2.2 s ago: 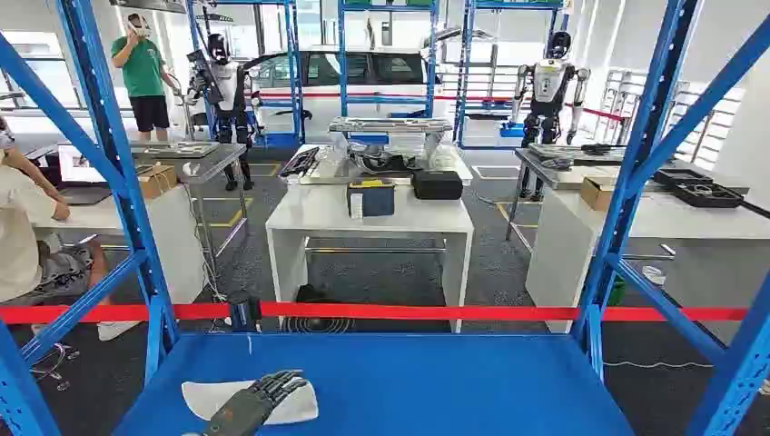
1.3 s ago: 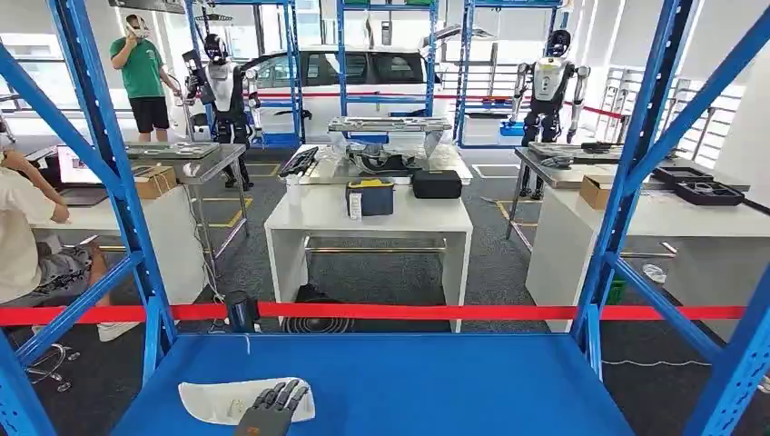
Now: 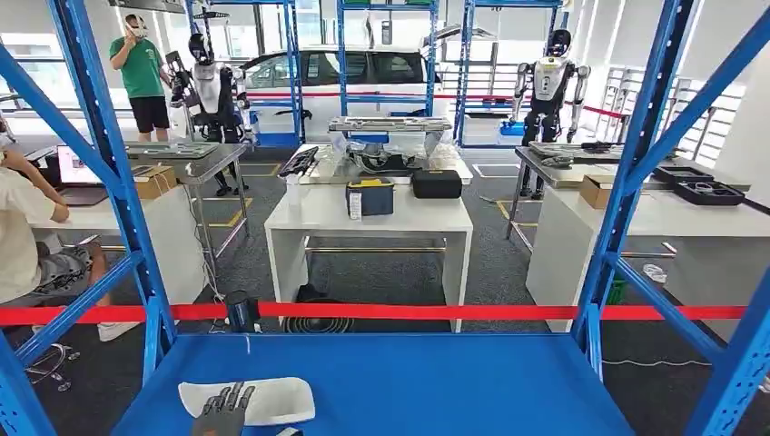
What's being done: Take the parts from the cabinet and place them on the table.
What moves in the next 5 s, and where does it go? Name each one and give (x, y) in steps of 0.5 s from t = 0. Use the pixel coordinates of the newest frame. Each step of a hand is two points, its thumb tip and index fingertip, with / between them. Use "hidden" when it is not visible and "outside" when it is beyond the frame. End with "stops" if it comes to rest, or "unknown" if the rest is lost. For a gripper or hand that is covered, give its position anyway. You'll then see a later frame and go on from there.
white curved plastic part: (247, 401) (247, 401) (247, 401) (247, 401) (247, 401) (247, 401) (247, 401) (248, 402) (246, 406) (244, 411) (242, 416)
left robot hand: (241, 428)/(254, 387) (259, 429)/(271, 416) (260, 429)/(275, 407) (262, 419)/(275, 369) (272, 416)/(278, 347) (260, 422)/(276, 372) (255, 424)/(273, 382) (256, 431)/(271, 396) (257, 434)/(267, 422) (259, 434)/(266, 430) (260, 434)/(267, 433)

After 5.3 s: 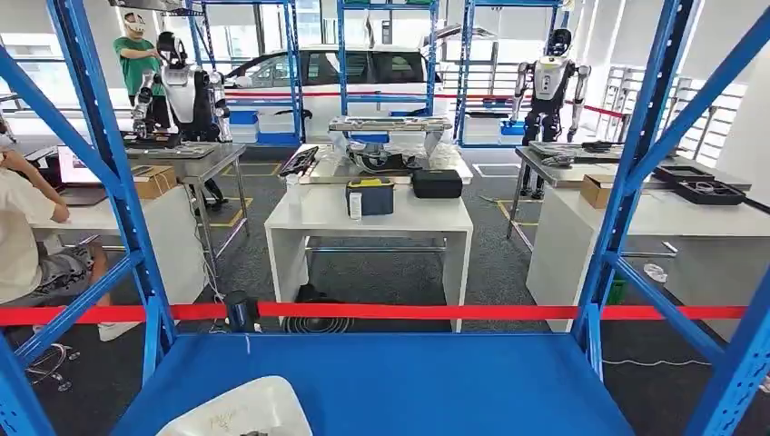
white curved plastic part: (241, 419) (264, 386) (288, 354) (305, 320) (297, 280) (290, 248) (291, 247) (290, 248) (290, 248) (301, 257) (304, 258)
left robot hand: (261, 434)/(267, 434) (284, 411)/(291, 409) (307, 387)/(314, 383) (325, 361)/(332, 355) (317, 324)/(325, 317) (312, 295)/(321, 287) (313, 295)/(322, 287) (313, 296)/(321, 288) (313, 296)/(321, 288) (320, 305)/(329, 297) (322, 306)/(331, 298)

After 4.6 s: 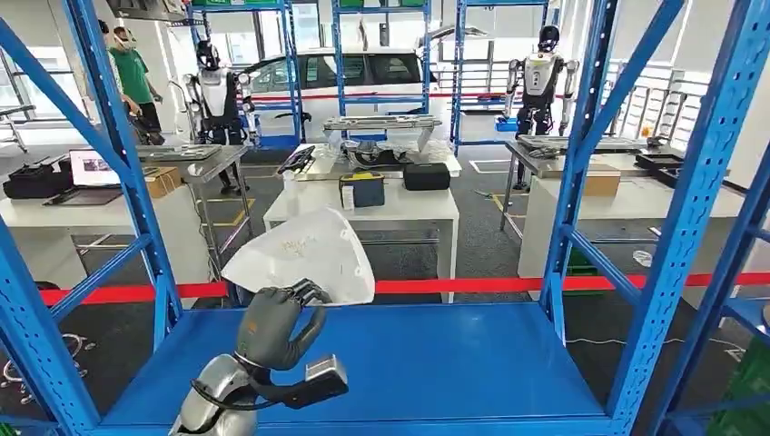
white curved plastic part: (303, 259) (304, 258) (304, 257) (296, 252) (287, 248) (284, 245) (283, 241) stops
left robot hand: (321, 307)/(331, 300) (322, 305)/(331, 297) (324, 303)/(332, 295) (315, 299)/(324, 291) (307, 295)/(317, 287) (305, 291)/(314, 284) (305, 288)/(313, 281) stops

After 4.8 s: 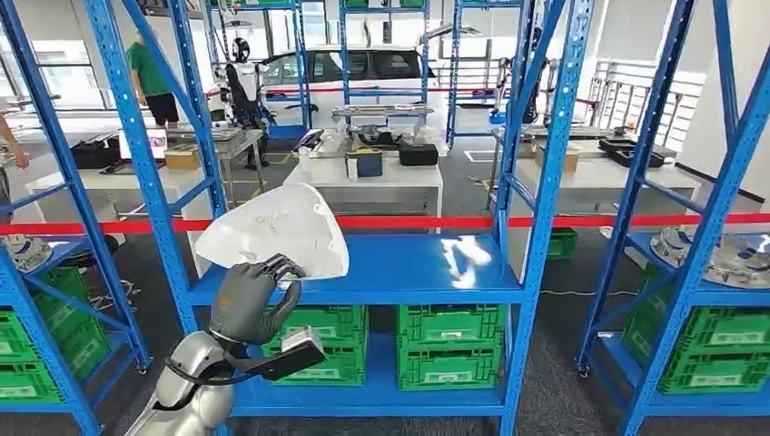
white curved plastic part: (276, 235) (277, 245) (251, 243) (229, 246) (207, 249) (196, 249) (192, 246) stops
left robot hand: (297, 281)/(306, 273) (298, 292)/(306, 284) (276, 290)/(284, 281) (256, 292)/(264, 283) (237, 294)/(244, 286) (227, 293)/(234, 284) (224, 289)/(231, 281) stops

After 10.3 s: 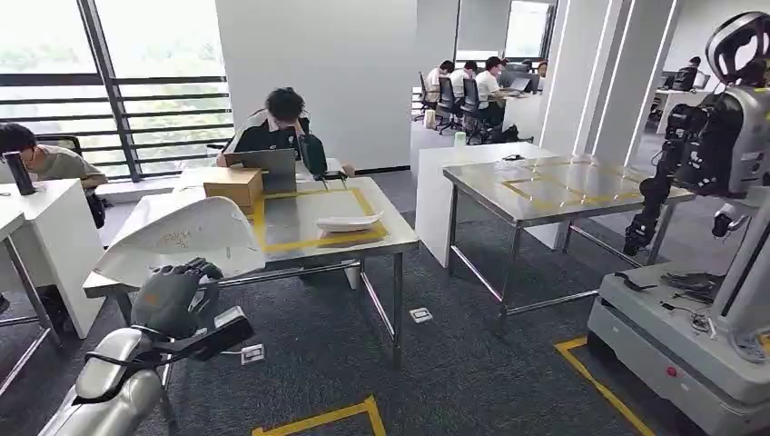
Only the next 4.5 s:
white curved plastic part: (183, 243) (178, 246) (175, 248) (179, 249) (183, 245) (188, 241) (193, 236) (192, 240) (189, 246) (196, 254)

